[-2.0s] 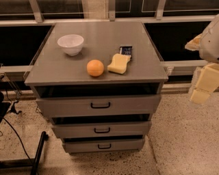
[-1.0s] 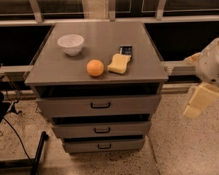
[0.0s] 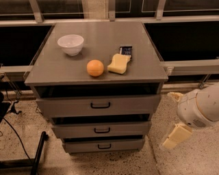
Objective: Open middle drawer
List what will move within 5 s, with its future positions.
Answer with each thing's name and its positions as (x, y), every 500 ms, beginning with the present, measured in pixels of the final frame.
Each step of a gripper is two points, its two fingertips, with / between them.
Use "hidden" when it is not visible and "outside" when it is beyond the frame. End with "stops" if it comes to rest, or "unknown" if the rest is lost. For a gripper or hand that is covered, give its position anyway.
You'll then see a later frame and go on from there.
robot gripper: (168, 94)/(162, 148) (162, 118)/(153, 168) (156, 132)/(147, 174) (150, 140)/(142, 174) (143, 142)/(137, 174) (137, 139)/(132, 174) (131, 132)/(127, 174) (128, 124)/(125, 163) (128, 121)/(126, 159) (129, 118)/(127, 154) (129, 115)/(127, 150)

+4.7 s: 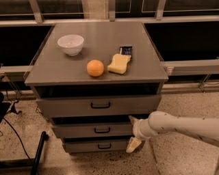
robot gripper: (129, 116)/(128, 152) (129, 115)/(127, 149) (127, 114)/(126, 148) (125, 115)/(125, 147) (124, 116)/(124, 147) (124, 118)/(124, 150) (125, 120)/(125, 153) (128, 123)/(128, 157) (128, 125)/(129, 160) (129, 126)/(129, 160) (128, 124)/(128, 159)

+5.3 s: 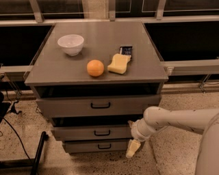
robot gripper: (128, 121)/(128, 157) (126, 119)/(126, 154) (122, 116)/(122, 149) (122, 116)/(122, 149) (122, 117)/(122, 149) (123, 119)/(123, 150) (124, 120)/(124, 151) (126, 122)/(126, 154) (129, 124)/(129, 156) (131, 126)/(132, 159) (133, 129)/(134, 161)

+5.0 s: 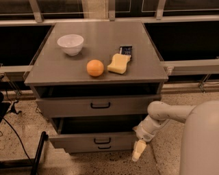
robot gripper: (133, 129)/(134, 161) (134, 131)/(136, 162) (134, 135)/(137, 166) (133, 134)/(137, 166) (133, 133)/(135, 162) (133, 133)/(134, 157) (132, 133)/(132, 152) (132, 140)/(131, 143) (130, 137)/(130, 139) (127, 133)/(127, 135) (121, 128)/(121, 130)

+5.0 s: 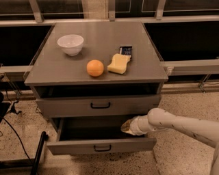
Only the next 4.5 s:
gray drawer with black handle: (102, 136) (102, 136) (102, 136) (102, 137) (102, 138) (102, 140) stops
robot gripper: (121, 128)/(121, 130) (121, 129)/(121, 131) (121, 130)/(121, 132) (123, 134)/(123, 136) (125, 138)/(125, 140) (126, 141)/(127, 143) (128, 144)/(128, 147) (128, 144)/(128, 147) (128, 140)/(128, 151) (128, 135)/(128, 156)

